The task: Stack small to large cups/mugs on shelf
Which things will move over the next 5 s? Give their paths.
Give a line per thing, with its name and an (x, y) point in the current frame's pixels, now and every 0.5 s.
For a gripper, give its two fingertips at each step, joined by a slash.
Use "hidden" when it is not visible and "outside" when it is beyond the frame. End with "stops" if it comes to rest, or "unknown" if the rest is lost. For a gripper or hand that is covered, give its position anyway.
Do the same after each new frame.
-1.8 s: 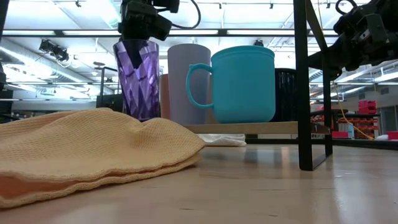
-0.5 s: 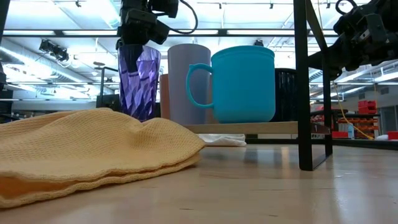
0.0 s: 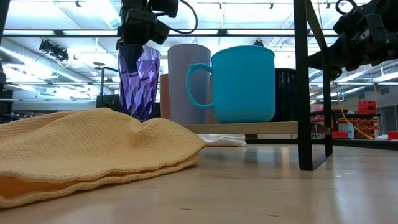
robot's left gripper: (133, 73)/(135, 70) (142, 52)/(145, 47) outside outside outside outside outside outside outside (95, 10)/(92, 6) (98, 37)/(95, 34)

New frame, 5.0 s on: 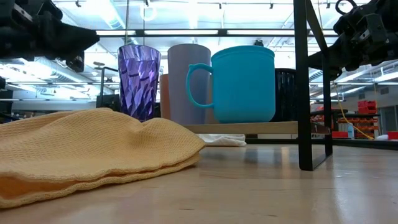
robot's left gripper: (98, 37)/(95, 34) (99, 50)/(97, 48) (100, 50)/(100, 50) (100, 51)/(100, 51) (100, 52)/(100, 52) (101, 52)/(99, 50) stops
robot's right gripper: (302, 60)/(301, 62) (302, 60)/(301, 62) (302, 60)/(301, 62) (302, 60)/(301, 62) (302, 60)/(301, 62) (302, 60)/(301, 62) (302, 60)/(301, 62) (302, 60)/(301, 62) (306, 23)/(304, 26) (317, 10)/(313, 13) (312, 26)/(309, 29)

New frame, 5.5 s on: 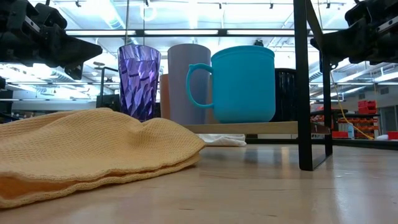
robot's right gripper: (312, 36)/(309, 39) (311, 40)/(308, 42) (309, 48)/(306, 51) (309, 48)/(306, 51) (308, 33)/(306, 36) (312, 26)/(309, 28) (317, 8)/(315, 11) (316, 17)/(314, 20) (317, 28)/(314, 31) (316, 23)/(314, 26) (314, 31)/(312, 33)

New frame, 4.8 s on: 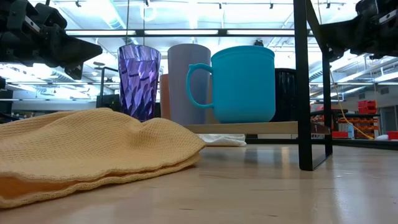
robot's right gripper: (314, 26)/(312, 28) (314, 30)/(312, 33) (314, 34)/(311, 36) (314, 33)/(311, 35) (314, 44)/(312, 46) stops

